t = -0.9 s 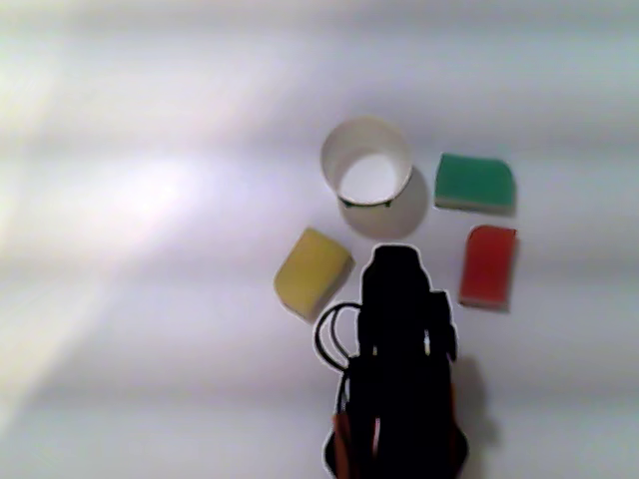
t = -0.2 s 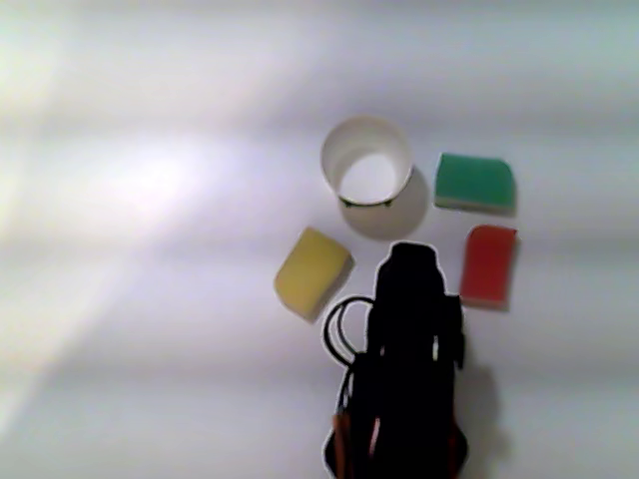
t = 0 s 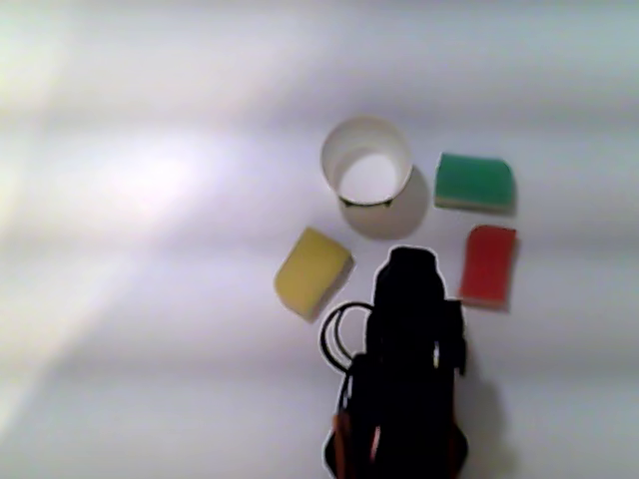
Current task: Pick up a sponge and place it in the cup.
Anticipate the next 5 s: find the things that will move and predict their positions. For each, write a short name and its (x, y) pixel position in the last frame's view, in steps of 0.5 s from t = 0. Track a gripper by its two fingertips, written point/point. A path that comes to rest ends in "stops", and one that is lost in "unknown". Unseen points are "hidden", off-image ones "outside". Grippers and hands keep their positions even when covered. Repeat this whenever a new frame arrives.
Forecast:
red sponge: (487, 266) (487, 266) (487, 266) (487, 266) (487, 266) hidden hidden hidden hidden hidden (469, 272)
black robot gripper: (406, 276)/(416, 277) (417, 255)/(427, 256) (465, 235)/(477, 237) (475, 221)/(504, 230) (478, 221)/(521, 236) (464, 236)/(514, 250) (461, 245)/(512, 259) (462, 253)/(508, 264) (472, 258)/(501, 266) (477, 260)/(498, 266) (463, 265)/(483, 272)

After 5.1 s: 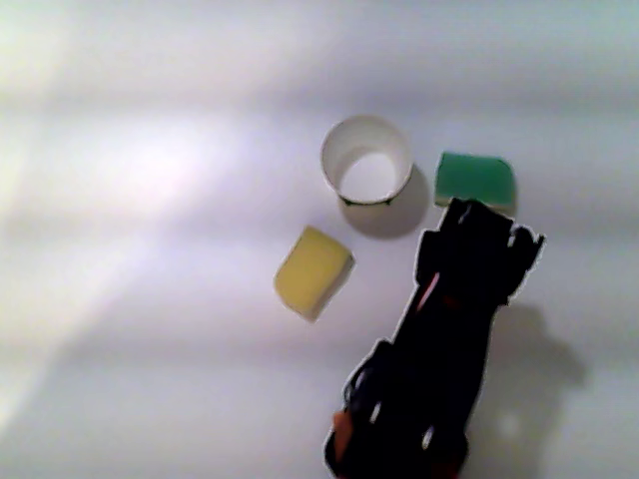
red sponge: (469, 272) (429, 216) (375, 169) (367, 117) (365, 139) (362, 162) (360, 171) stops
black robot gripper: (459, 266)/(479, 273) (418, 207)/(439, 217) (364, 160)/(386, 169) (356, 108)/(378, 117) (358, 134)/(383, 137) (359, 159)/(388, 157) (367, 190)/(394, 187) (381, 223)/(401, 222) (394, 257)/(408, 257) (402, 271)/(412, 272) (405, 272)/(415, 273)

